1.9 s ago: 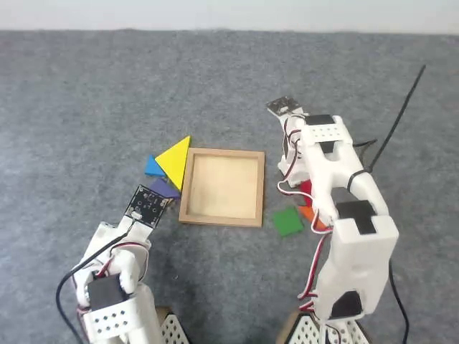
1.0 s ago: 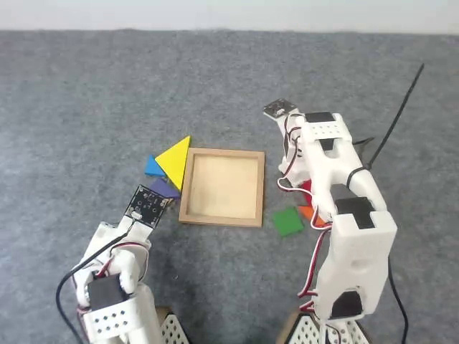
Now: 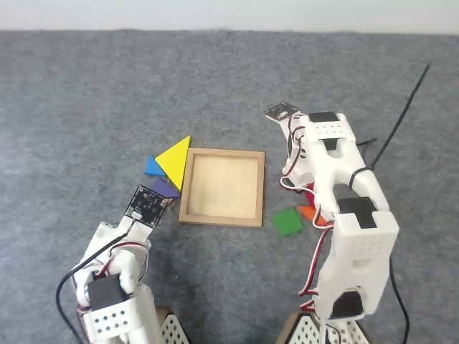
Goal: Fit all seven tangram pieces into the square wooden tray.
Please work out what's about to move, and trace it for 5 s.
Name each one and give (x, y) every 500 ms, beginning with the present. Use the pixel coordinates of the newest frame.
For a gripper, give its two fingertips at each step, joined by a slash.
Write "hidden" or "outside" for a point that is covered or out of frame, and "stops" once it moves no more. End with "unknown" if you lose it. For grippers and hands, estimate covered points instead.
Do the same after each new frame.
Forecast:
large red triangle: (322, 194) (323, 194) (323, 195) (322, 196) (322, 198) (324, 203) (324, 208) (325, 212) (325, 213) (325, 210) (326, 208)
right gripper: (310, 182)/(330, 168) (312, 182)/(332, 169) (312, 183)/(332, 169) (309, 184)/(329, 170) (309, 187)/(328, 173) (312, 193)/(331, 178) (313, 195)/(332, 178) (313, 204)/(333, 185) (315, 219)/(338, 191) (333, 222)/(349, 188) (338, 222)/(348, 193)

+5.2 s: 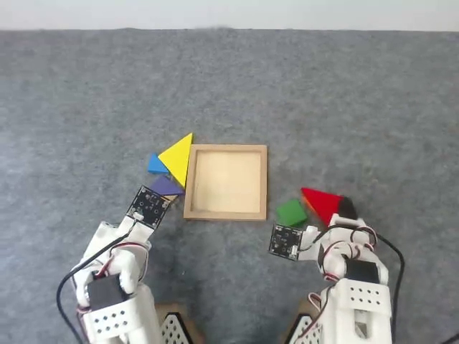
large red triangle: (326, 206) hidden hidden (306, 176) (249, 165) (229, 169) (223, 178) (212, 193) hidden hidden (205, 193)
green square: (291, 213) (290, 216) (288, 219) (288, 219) (288, 219) (288, 219) (288, 219) (273, 225) hidden hidden (286, 219)
orange tangram piece: (321, 212) (321, 226) (321, 238) (320, 238) (320, 238) (320, 238) (320, 238) (309, 225) stops
right gripper: (337, 221)/(345, 198) (339, 228)/(346, 214) (336, 227)/(343, 221) (315, 194)/(324, 190) (252, 176)/(260, 171) (230, 178)/(238, 172) (221, 184)/(229, 178) (208, 199)/(216, 191) (212, 206)/(219, 198) (211, 204)/(219, 194) (209, 203)/(218, 191)

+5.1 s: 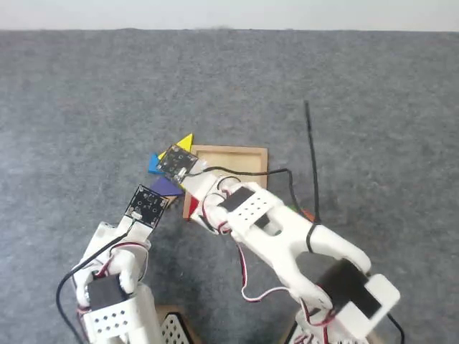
large red triangle: (205, 193) (205, 186) (205, 186) (205, 186) (204, 187) (203, 190) (204, 189) (205, 182) stops
left gripper: (142, 217)/(148, 220) (142, 217)/(148, 220) (142, 217)/(148, 220) (142, 217)/(148, 220) (142, 217)/(148, 220) (142, 217)/(148, 220) (142, 217)/(148, 220) (142, 217)/(148, 220) (142, 217)/(148, 220) (133, 215)/(141, 218) (143, 195)/(169, 204)
right gripper: (209, 203)/(218, 190) (217, 196)/(229, 181) (218, 196)/(229, 181) (220, 192)/(231, 178) (219, 186)/(230, 172) (213, 192)/(223, 177) (212, 206)/(220, 190) (212, 195)/(220, 178) (238, 204)/(249, 188) (271, 202)/(285, 190) (285, 198)/(301, 188)

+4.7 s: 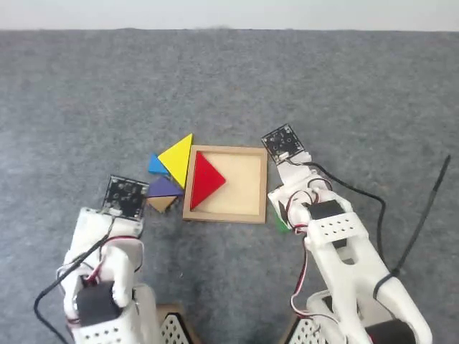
large yellow triangle: (178, 159) (178, 159) (178, 159) (178, 159) (178, 159) (178, 159) (178, 159) (174, 156) (172, 149) stops
left gripper: (128, 214)/(136, 216) (153, 182)/(191, 196) (156, 157)/(189, 162) (155, 156)/(188, 163) (154, 154)/(187, 160) (153, 155)/(187, 155) (159, 155)/(193, 159) (153, 155)/(185, 165) (153, 142)/(184, 149) (153, 138)/(183, 149) (154, 136)/(183, 150)
right gripper: (285, 199)/(301, 188) (285, 198)/(301, 188) (281, 198)/(298, 190) (272, 191)/(289, 184) (274, 191)/(291, 184) (287, 195)/(306, 191) stops

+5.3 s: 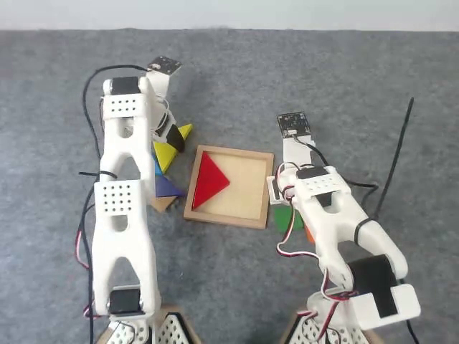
large yellow triangle: (169, 145) (168, 146) (166, 146) (165, 147) (164, 146) (163, 148) (162, 149) (163, 145) (163, 145) (163, 145) (161, 141)
small blue triangle: (152, 166) (148, 166) hidden (147, 170) hidden hidden hidden (141, 168) hidden (140, 166) hidden
left gripper: (154, 134)/(183, 150) (153, 133)/(179, 154) (152, 131)/(176, 152) (148, 132)/(172, 154) (150, 134)/(174, 156) (151, 136)/(173, 159) (149, 136)/(173, 158) (152, 132)/(167, 146) (153, 132)/(175, 152) stops

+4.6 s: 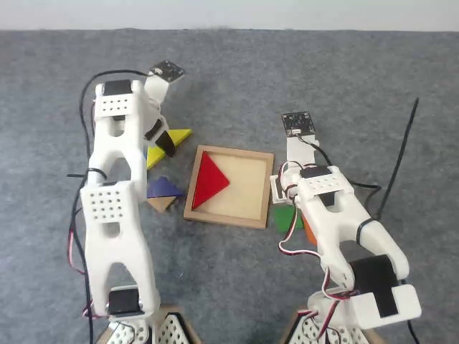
large yellow triangle: (163, 145) (161, 140) (164, 138) (171, 132) (172, 130) (173, 127) (173, 126) (174, 127) (176, 130) (181, 137) (186, 144)
left gripper: (149, 135)/(173, 156) (151, 129)/(174, 151) (156, 127)/(174, 151) (162, 121)/(175, 148) (163, 118)/(178, 139) (165, 115)/(181, 131) (163, 115)/(179, 123) (156, 120)/(172, 118) (156, 124)/(171, 118) (165, 127)/(180, 125) (174, 130)/(188, 131)

